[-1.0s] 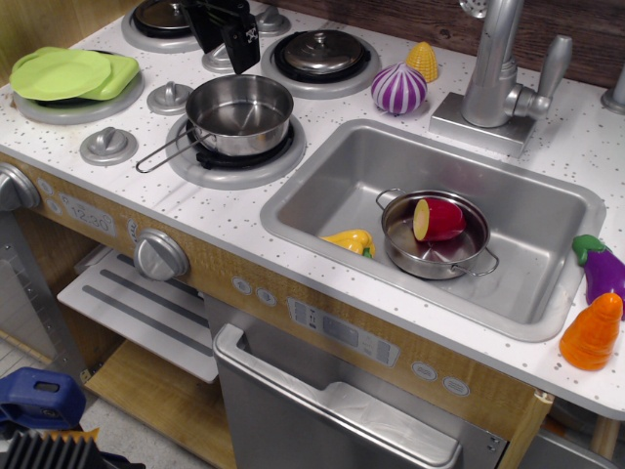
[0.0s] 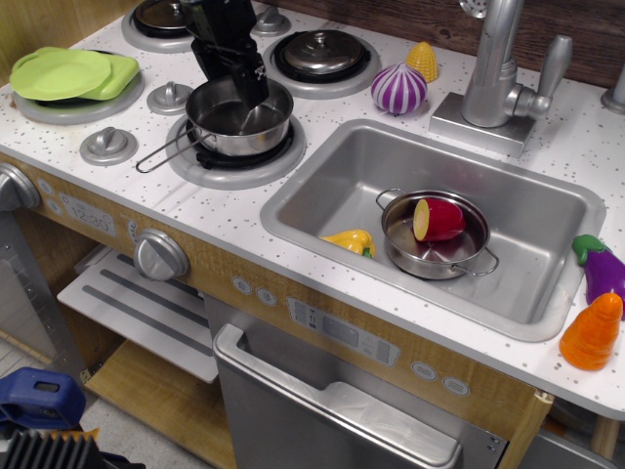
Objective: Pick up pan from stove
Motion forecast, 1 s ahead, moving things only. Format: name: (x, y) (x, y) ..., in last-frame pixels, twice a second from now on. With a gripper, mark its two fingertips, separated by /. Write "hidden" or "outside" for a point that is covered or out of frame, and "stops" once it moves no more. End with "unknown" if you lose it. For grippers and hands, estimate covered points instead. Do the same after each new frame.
small steel pan with wire handle: (237, 117) (240, 110) (245, 95)
black robot gripper: (217, 86)/(253, 107) (216, 87)/(240, 102) (216, 78)/(226, 84)

